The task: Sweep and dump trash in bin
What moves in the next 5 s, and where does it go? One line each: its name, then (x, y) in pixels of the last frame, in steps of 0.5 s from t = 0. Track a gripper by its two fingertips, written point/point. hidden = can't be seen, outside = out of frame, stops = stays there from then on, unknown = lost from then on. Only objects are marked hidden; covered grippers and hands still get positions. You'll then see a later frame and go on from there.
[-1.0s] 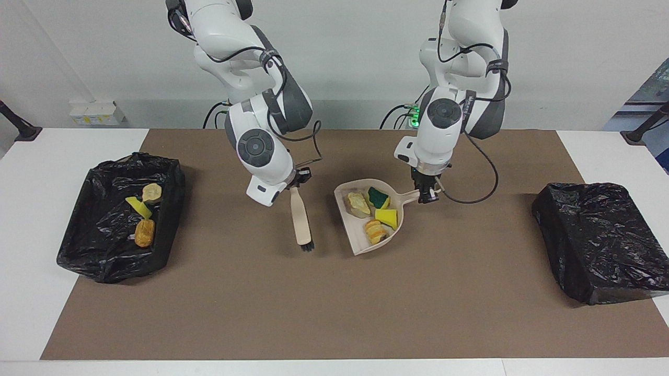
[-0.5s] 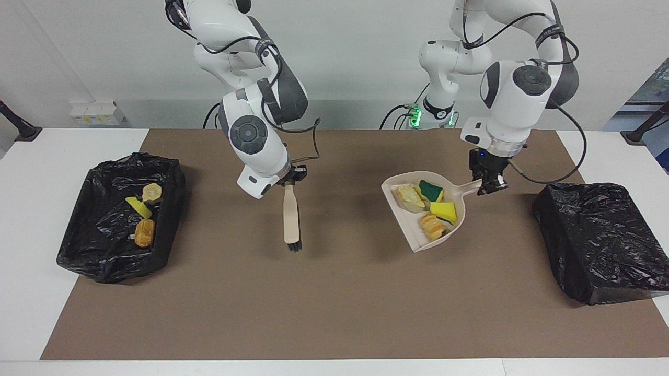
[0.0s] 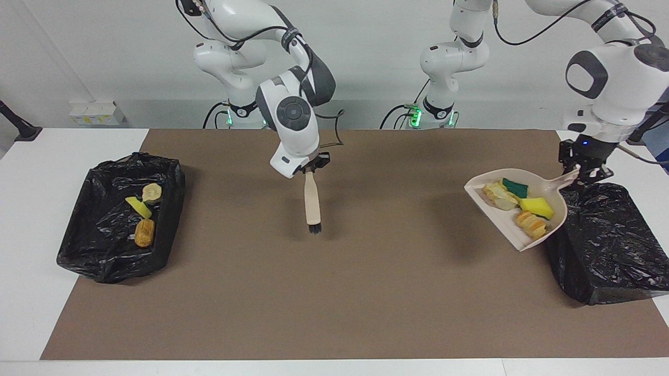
beige hand brush: (311, 201) (344, 173) (350, 158) (349, 153) (350, 150) stops
beige dustpan: (520, 207) (612, 202) (656, 188) (664, 190) (658, 190) (606, 202) (523, 228) (456, 251) (406, 258) (367, 254) (363, 252)
pale bread chunk: (500, 195) (584, 189) (628, 175) (610, 192) (581, 226) stops
green and yellow sponge: (515, 188) (601, 183) (652, 167) (632, 180) (586, 200) stops
yellow sponge piece: (536, 207) (630, 201) (668, 183) (648, 206) (604, 251) stops
striped croissant: (531, 223) (626, 218) (666, 200) (628, 210) (566, 204) (566, 204) hidden (566, 204) stops
robot's left gripper: (563, 179)/(571, 187) (658, 170)/outside outside outside outside outside (566, 193)/(575, 201) (474, 203)/(485, 208) (405, 208)/(415, 210) (361, 206)/(371, 207) (350, 208)/(362, 208)
robot's right gripper: (304, 172)/(312, 172) (337, 150)/(344, 150) (343, 137)/(349, 136) (340, 133)/(352, 132) (326, 143)/(352, 143) (264, 163)/(294, 159) (191, 176)/(225, 169) (144, 170)/(182, 168) (127, 151)/(167, 152) (138, 124)/(175, 127) (148, 118)/(184, 120)

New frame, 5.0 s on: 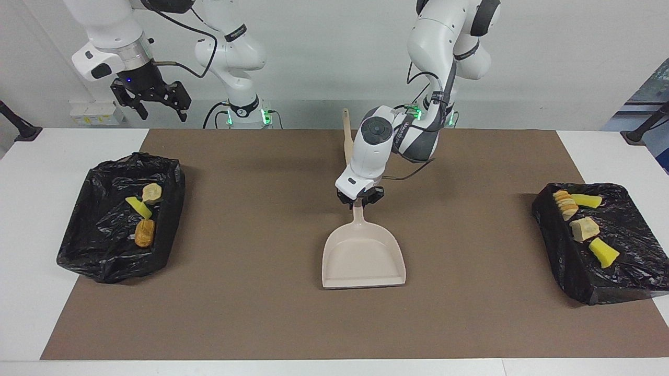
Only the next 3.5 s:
robot's left gripper: (350, 208)/(361, 208) (353, 200)/(382, 199) (408, 195)/(437, 195) (459, 182)/(489, 184) (505, 162)/(539, 164) (523, 138)/(562, 140) stops
robot's right gripper: (147, 118)/(183, 120) (154, 123)/(191, 123) (153, 129)/(190, 130) (160, 129)/(197, 130) (161, 129)/(199, 130) (156, 129)/(193, 130) stops

